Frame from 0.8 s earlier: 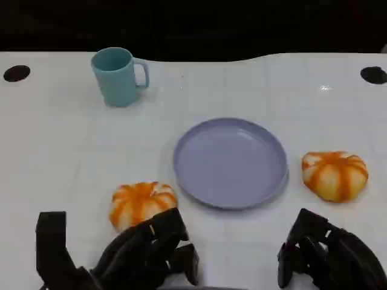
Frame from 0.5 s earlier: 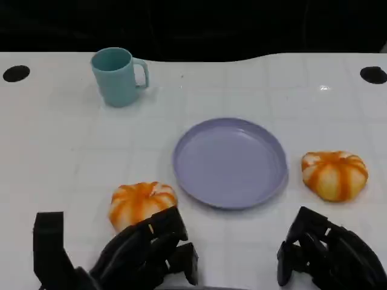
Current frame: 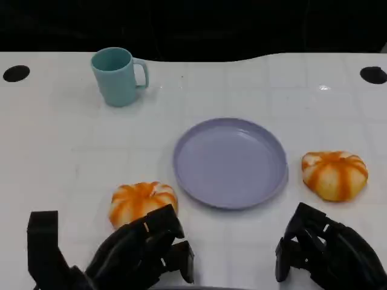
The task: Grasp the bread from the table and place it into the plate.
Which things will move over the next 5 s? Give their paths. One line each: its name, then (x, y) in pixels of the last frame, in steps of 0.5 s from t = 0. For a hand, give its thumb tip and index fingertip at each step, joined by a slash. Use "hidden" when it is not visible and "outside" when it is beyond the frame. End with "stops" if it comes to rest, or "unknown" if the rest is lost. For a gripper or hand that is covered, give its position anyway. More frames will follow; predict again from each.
left robot hand: (190, 282)/(182, 237) (193, 280)/(184, 235) (193, 279)/(184, 234) (193, 280)/(184, 234) (195, 266)/(188, 227) (179, 240)/(189, 193) (146, 228)/(167, 162) (132, 234)/(160, 166) (128, 233)/(158, 174) (135, 230)/(158, 183) (145, 226)/(154, 187)
right robot hand: (279, 281)/(284, 245) (279, 282)/(284, 246) (279, 281)/(284, 245) (279, 281)/(284, 245) (279, 281)/(284, 245) (278, 281)/(281, 245) (270, 280)/(274, 243) (268, 278)/(272, 241) stops

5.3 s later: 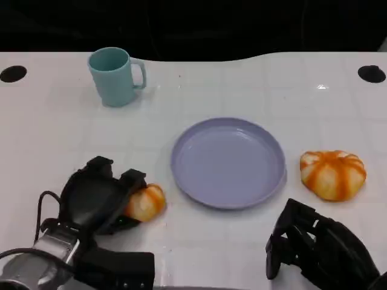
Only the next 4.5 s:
orange striped bread roll: (135, 202) (120, 170) (151, 151) (192, 145) (205, 152) (214, 159) (210, 170) stops
left robot hand: (140, 222)/(146, 185) (129, 189)/(126, 154) (158, 170)/(158, 132) (197, 165)/(201, 127) (200, 171)/(218, 132) (203, 175)/(232, 133) (204, 172)/(237, 117) (220, 176)/(230, 125) (196, 219)/(203, 186) (180, 272)/(179, 232)
right robot hand: (271, 279)/(274, 241) (272, 280)/(275, 242) (272, 279)/(275, 241) (273, 279)/(276, 242) (269, 282)/(272, 244) (267, 285)/(270, 245) (267, 283)/(271, 243) (270, 288)/(274, 247) (270, 289)/(273, 249) (270, 289)/(272, 252)

